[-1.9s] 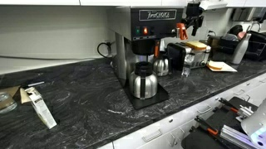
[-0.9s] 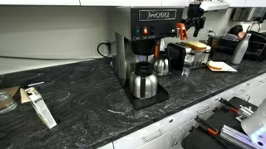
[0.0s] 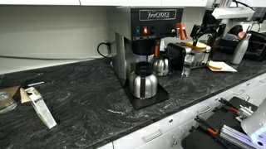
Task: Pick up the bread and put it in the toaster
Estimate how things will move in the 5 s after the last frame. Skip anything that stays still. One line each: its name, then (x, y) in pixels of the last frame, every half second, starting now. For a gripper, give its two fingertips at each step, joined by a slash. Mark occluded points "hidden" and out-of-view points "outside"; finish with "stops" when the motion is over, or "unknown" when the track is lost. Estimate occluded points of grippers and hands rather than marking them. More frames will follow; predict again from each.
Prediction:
gripper: (210, 45)/(195, 46) (212, 46)/(196, 45) (216, 50)/(201, 46) (216, 50)/(201, 45) (218, 46)/(204, 39) (217, 45)/(204, 38) (217, 45)/(204, 38) (214, 51)/(203, 44) (213, 51)/(202, 45) (211, 51)/(200, 43) (207, 50)/(198, 42)

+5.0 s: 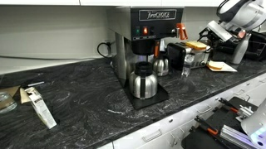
slice of bread: (196, 45) (196, 45) (196, 45) (196, 45) (196, 45) (196, 45) (196, 45) (194, 44) (193, 42) (198, 41) (201, 40)
gripper: (207, 50)/(198, 42) (206, 51)/(197, 43) (206, 51)/(198, 43) (206, 52)/(199, 44) (206, 54)/(199, 45) (204, 52)/(199, 43) (202, 49)/(200, 45) (202, 46)/(201, 45) (201, 43)/(200, 41) (204, 39)/(203, 38) (214, 31)/(213, 30)

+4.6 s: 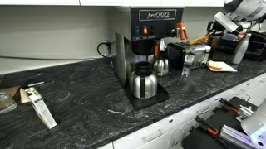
slice of bread: (199, 40) (202, 40) (205, 40) (208, 40) (208, 39) (204, 37) (200, 35) (197, 33) (199, 34) stops
gripper: (207, 38)/(206, 37) (215, 31)/(213, 30) (216, 37)/(214, 36) (216, 37)/(214, 36) (215, 36)/(214, 36) (216, 30)/(214, 29) (207, 27)/(206, 27) (203, 29)/(201, 29) stops

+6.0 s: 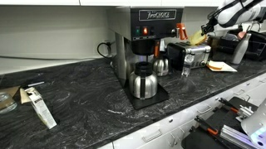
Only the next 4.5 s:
slice of bread: (197, 38) (195, 36) (195, 35) (196, 35) (196, 35) (196, 36) (197, 37) (198, 38) (192, 43) (192, 43)
gripper: (203, 35)/(202, 35) (201, 30)/(199, 30) (199, 30)/(198, 30) (200, 30)/(198, 30) (201, 30)/(199, 30) (201, 30)/(200, 31) (202, 32)/(200, 33) (204, 33)/(202, 33) (207, 31)/(201, 34) (210, 31)/(201, 35)

